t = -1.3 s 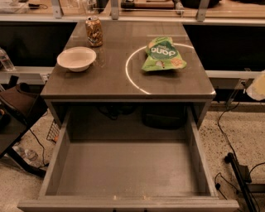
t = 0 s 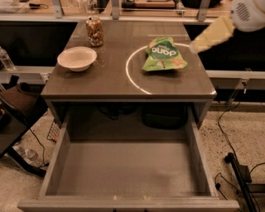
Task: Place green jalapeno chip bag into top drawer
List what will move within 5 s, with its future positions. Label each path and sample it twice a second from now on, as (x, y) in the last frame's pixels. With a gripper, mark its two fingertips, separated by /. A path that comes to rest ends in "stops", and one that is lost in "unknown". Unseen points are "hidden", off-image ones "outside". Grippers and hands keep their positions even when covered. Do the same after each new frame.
robot gripper with yellow fingers: (191, 49)/(195, 46) (181, 46)/(184, 43) (171, 43)/(174, 41) (160, 45)/(163, 42) (154, 48)/(157, 46) (152, 51)/(155, 48) (151, 52)/(154, 48) (146, 49)/(151, 46) (140, 50)/(146, 47) (139, 58)/(146, 52) (140, 61)/(147, 56)

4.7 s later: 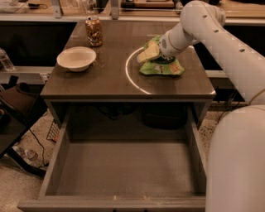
green chip bag: (161, 58) (161, 56) (161, 56) (161, 55) (162, 48) (165, 41) (172, 39) (184, 55) (192, 86) (176, 121) (170, 131)
robot gripper with yellow fingers: (138, 60)/(147, 54) (143, 60)/(147, 56) (146, 59)/(148, 56) (146, 58)/(148, 56) (147, 51)/(149, 48) (149, 43)/(152, 41) (155, 42)/(158, 39) (164, 61)/(167, 58) (171, 97)/(174, 94) (160, 133)/(163, 129) (155, 143)/(158, 140)

